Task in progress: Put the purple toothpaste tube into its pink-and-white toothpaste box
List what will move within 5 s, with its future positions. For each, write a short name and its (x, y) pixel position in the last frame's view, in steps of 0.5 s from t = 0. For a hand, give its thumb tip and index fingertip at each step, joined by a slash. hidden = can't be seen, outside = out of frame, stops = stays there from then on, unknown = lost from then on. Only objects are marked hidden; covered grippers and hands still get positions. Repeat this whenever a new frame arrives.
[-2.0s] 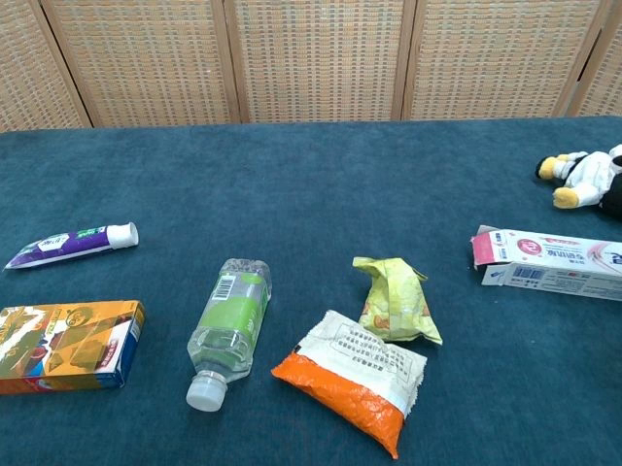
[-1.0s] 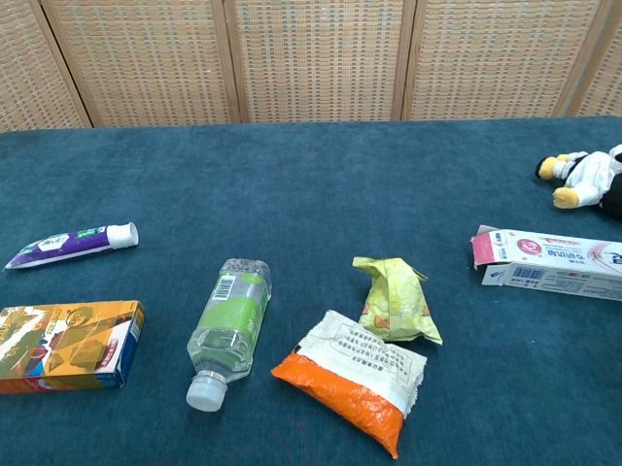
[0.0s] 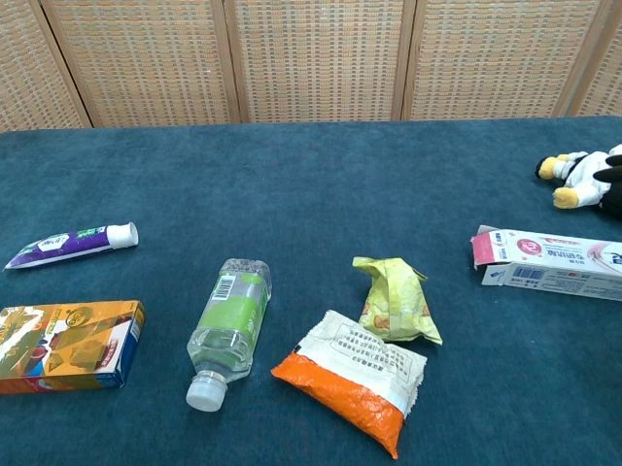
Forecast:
purple toothpaste tube: (74, 246) (74, 246) (74, 246) (74, 246) (74, 246) (73, 248) (68, 252) (65, 247) (75, 208) (81, 151) (74, 118)
left robot hand: outside (3, 225)/(25, 182) (20, 243)/(43, 202) (49, 252)/(70, 213) (58, 263)/(77, 229) (63, 270)/(77, 236) (45, 275)/(59, 241) (32, 271)/(40, 237) (44, 221)/(43, 194) (55, 162)/(44, 134) (49, 131)/(32, 99)
right robot hand: (620, 262)/(593, 176) (620, 258)/(600, 170) (620, 255)/(604, 168) (620, 252)/(608, 165) (620, 252)/(609, 164) (620, 249)/(614, 162) (620, 249)/(615, 161) (620, 249)/(613, 162) (620, 249)/(613, 161) (620, 248)/(606, 159) (613, 248)/(579, 151)

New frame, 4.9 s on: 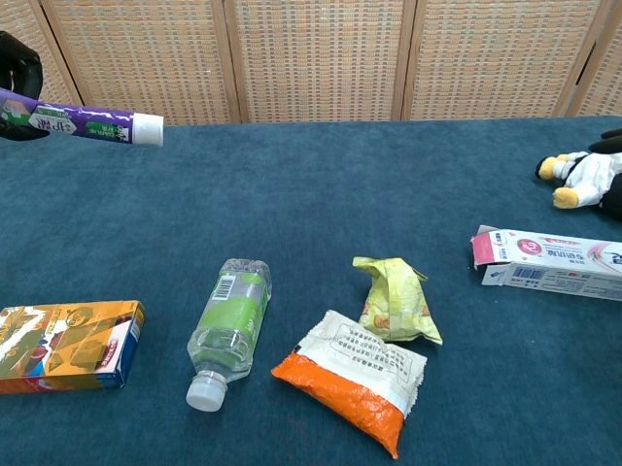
purple toothpaste tube: (74, 120) (75, 109) (73, 110) (78, 119) (78, 114) (121, 100) (189, 146) (184, 133) (199, 144) (228, 149) (240, 142)
pink-and-white toothpaste box: (564, 264) (564, 264) (564, 264) (564, 264) (564, 259) (521, 206) (478, 172) (467, 171) (458, 172) (448, 176) (444, 179)
left robot hand: (49, 133)/(32, 102) (49, 121)/(30, 89) (46, 122)/(27, 90) (52, 131)/(35, 100) (52, 126)/(34, 94) (93, 116)/(74, 80) (154, 157)/(141, 119) (150, 146)/(137, 107) (164, 153)/(155, 116) (191, 160)/(183, 121) (204, 153)/(194, 114)
right robot hand: (620, 245)/(588, 149) (578, 259)/(543, 162) (577, 287)/(544, 205) (577, 295)/(558, 232) (565, 283)/(561, 231) (508, 231)/(507, 175) (464, 200)/(461, 139) (454, 200)/(450, 137) (445, 201)/(441, 137) (436, 206)/(432, 141) (432, 211)/(428, 146)

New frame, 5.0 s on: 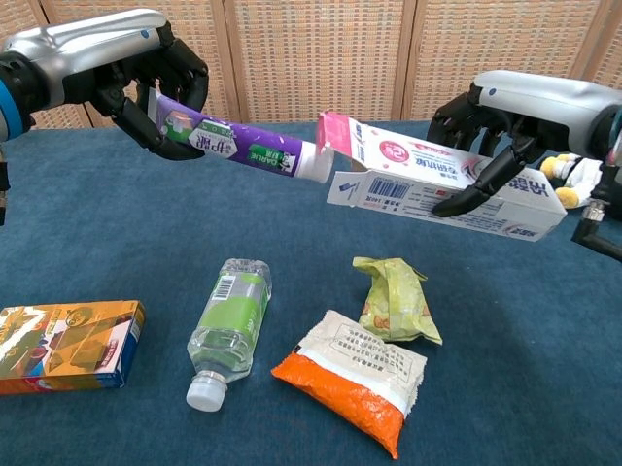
purple toothpaste tube: (240, 142) (253, 141) (272, 154) (294, 162) (323, 163) (334, 159) (356, 137) (385, 118) (437, 56) (515, 37) hidden
pink-and-white toothpaste box: (444, 179) (439, 182) (436, 182) (430, 181) (427, 172) (435, 167) (459, 158) (488, 149) (526, 105) (569, 89) (581, 85)
left robot hand: (204, 153)/(194, 114) (215, 150)/(206, 111) (234, 163)/(225, 123) (259, 171)/(250, 130) (293, 178)/(283, 137) (294, 177)/(293, 129) (286, 141)/(312, 78) (286, 101)/(328, 25) (251, 70)/(287, 0) (203, 69)/(238, 0) (165, 86)/(198, 16)
right robot hand: (432, 211)/(428, 146) (426, 216)/(422, 149) (423, 216)/(418, 149) (417, 214)/(412, 147) (413, 203)/(410, 138) (418, 194)/(417, 132) (439, 178)/(444, 127) (464, 156)/(474, 117) (509, 113)/(525, 85) (558, 82)/(578, 56) (575, 88)/(595, 58)

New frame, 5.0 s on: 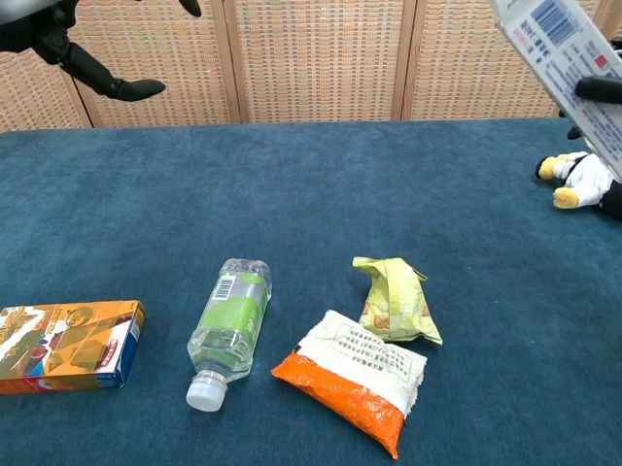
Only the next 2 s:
pink-and-white toothpaste box: (581, 85) (595, 184) (612, 269) (611, 288) (610, 295)
left robot hand: (165, 86)/(198, 16) (87, 144)/(130, 54) (11, 209)/(49, 102) outside outside

